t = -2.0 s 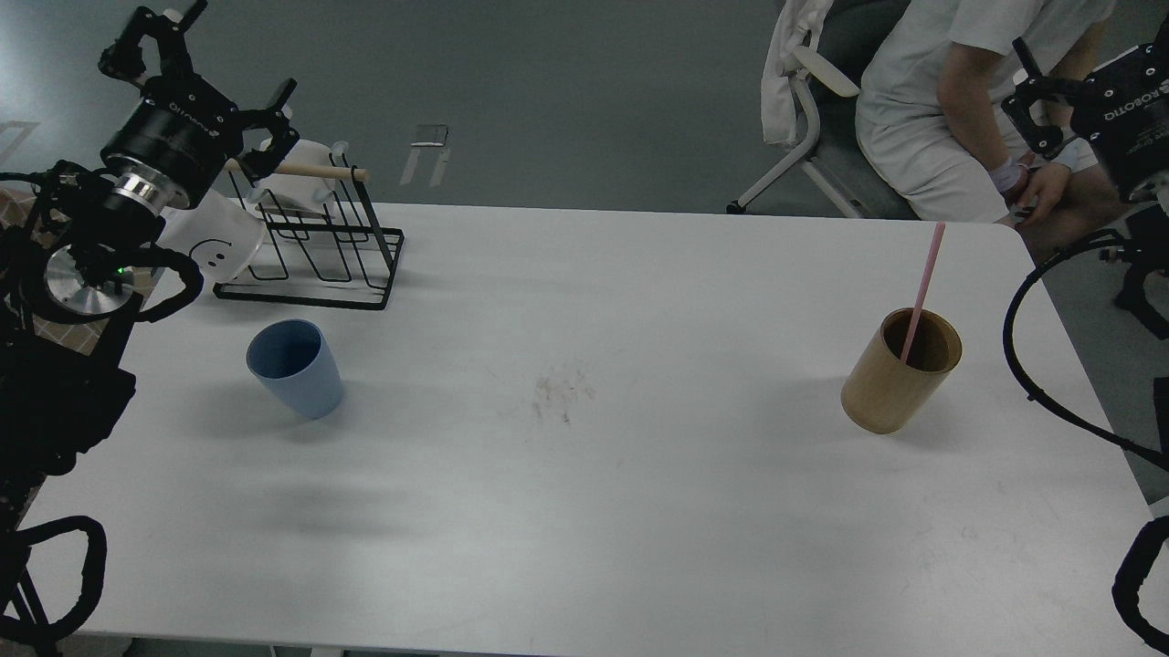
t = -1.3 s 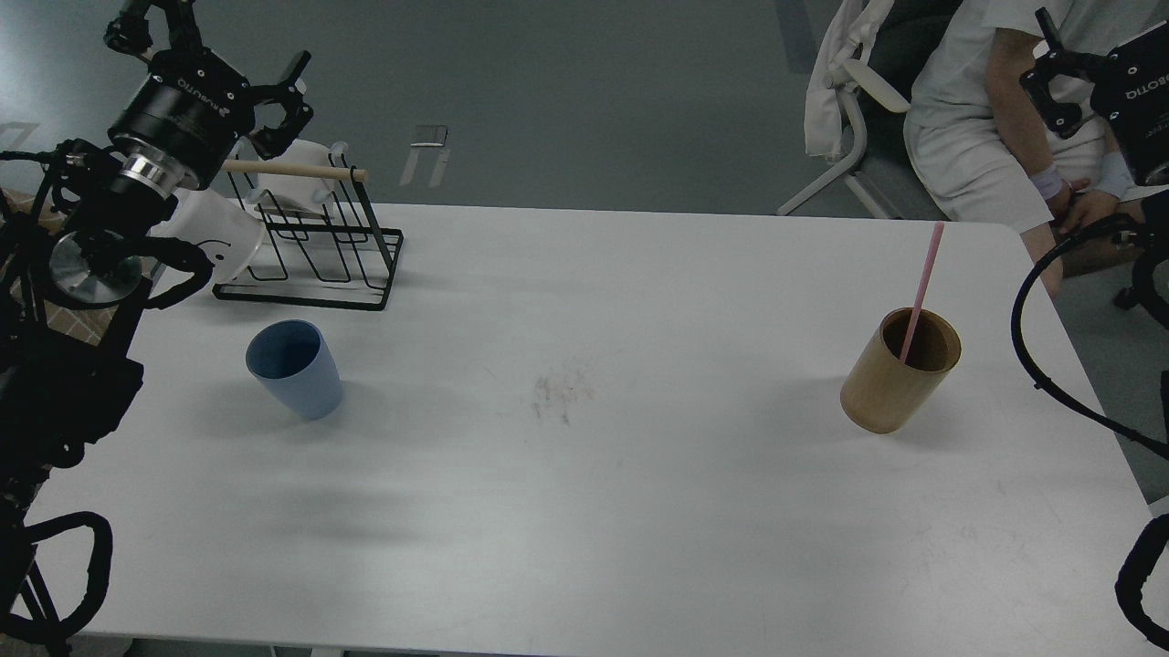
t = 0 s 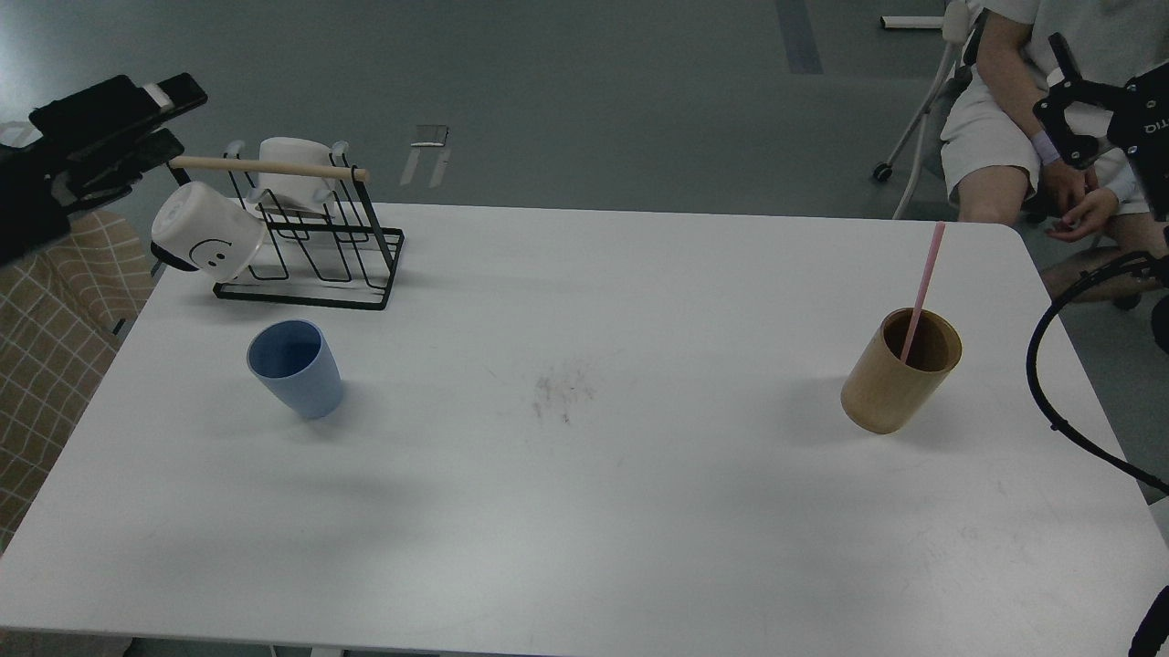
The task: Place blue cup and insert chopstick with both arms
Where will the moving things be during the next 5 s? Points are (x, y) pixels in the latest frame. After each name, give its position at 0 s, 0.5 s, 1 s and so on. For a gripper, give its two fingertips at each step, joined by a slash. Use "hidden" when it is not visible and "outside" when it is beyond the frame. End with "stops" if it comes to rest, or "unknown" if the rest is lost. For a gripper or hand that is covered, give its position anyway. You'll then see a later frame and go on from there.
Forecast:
blue cup: (296, 369) (296, 369) (296, 369) (300, 370) (321, 365) (344, 319) (493, 318) (567, 369) (616, 403) (617, 389) (617, 389)
robot's left gripper: (193, 91)/(172, 140) (307, 295)/(244, 264) (331, 352)/(275, 330) (342, 369)/(295, 353) (332, 370)/(318, 364) (349, 332)/(349, 332) (493, 337)/(493, 337) (575, 393)/(575, 393) (619, 431)/(619, 431) (622, 437)/(612, 381) (694, 251)/(658, 191)
robot's right gripper: outside/(1061, 29) outside/(1061, 31) outside/(1069, 32) outside/(1068, 44) outside/(1074, 54) outside/(1089, 72) outside outside outside outside outside

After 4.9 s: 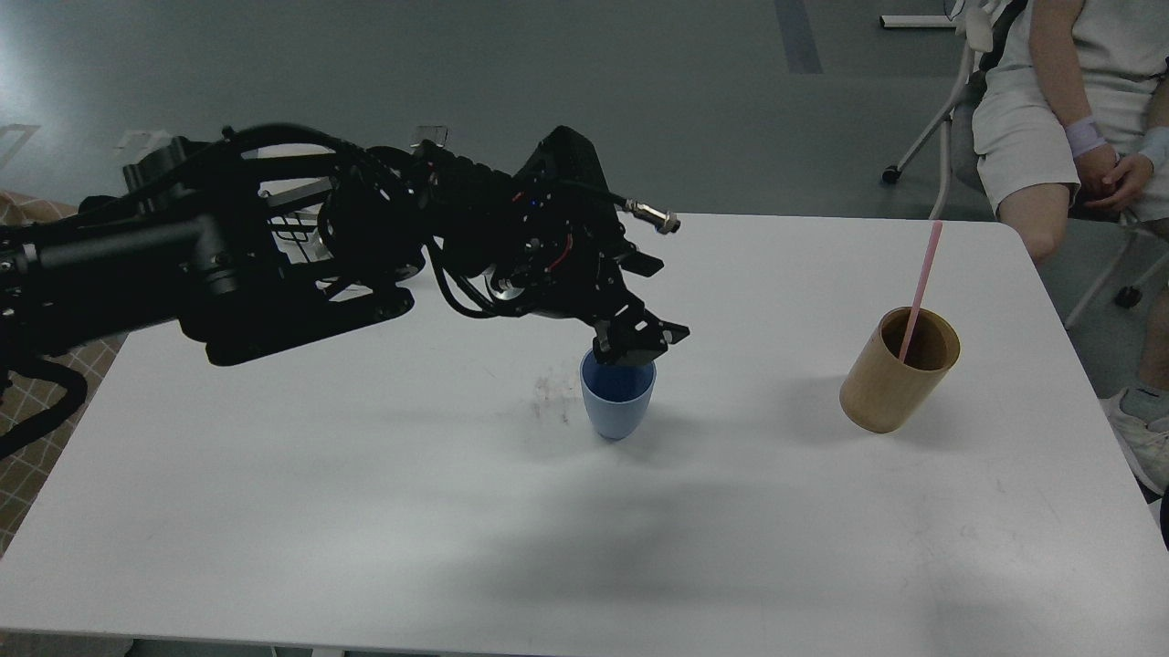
pink chopstick: (915, 319) (915, 319) (915, 319) (915, 319) (915, 319) (915, 319) (915, 319) (915, 319) (915, 319) (924, 293) (941, 157)
robot's left gripper: (681, 321)/(655, 256) outside/(412, 4) outside (132, 14)/(235, 77) (180, 34)/(277, 97) (222, 49)/(312, 114) (242, 54)/(329, 120) (239, 55)/(325, 121) (239, 46)/(327, 112) stops
robot's right gripper: outside outside outside outside (987, 192)/(1062, 206) (938, 266)/(999, 272) (918, 279)/(968, 284) (899, 280)/(933, 283) (910, 286)/(912, 286) (907, 275)/(907, 275) (985, 41)/(985, 41)

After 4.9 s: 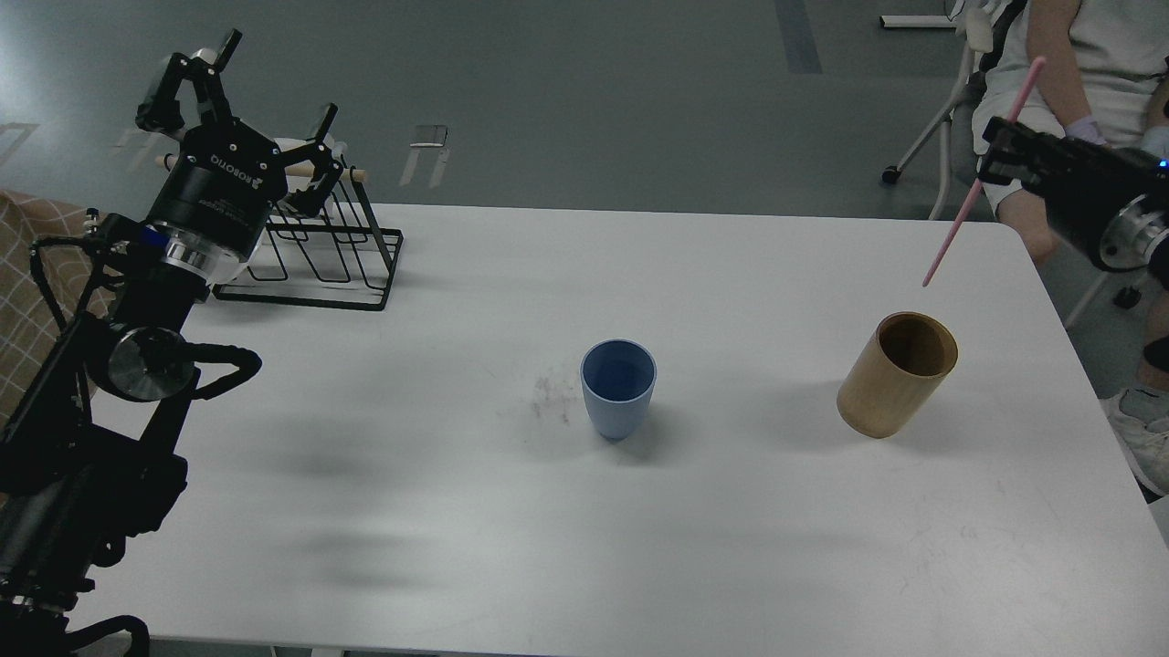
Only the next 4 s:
pink chopstick: (983, 172) (748, 90) (675, 182) (607, 272) (611, 299) (595, 332) stops
robot's left gripper: (235, 37)/(324, 105) (233, 36)/(322, 104) (224, 37)/(315, 105) (225, 41)/(315, 108) (224, 36)/(315, 103) (223, 39)/(313, 106) (222, 36)/(314, 104) (198, 21)/(292, 91) (168, 11)/(268, 81)
robot's right gripper: (991, 100)/(991, 100) (752, 23)/(752, 23) (627, 230)/(627, 230) (589, 238)/(589, 238) (587, 274)/(596, 270) (557, 284)/(629, 252) (619, 8)/(712, 1) outside outside

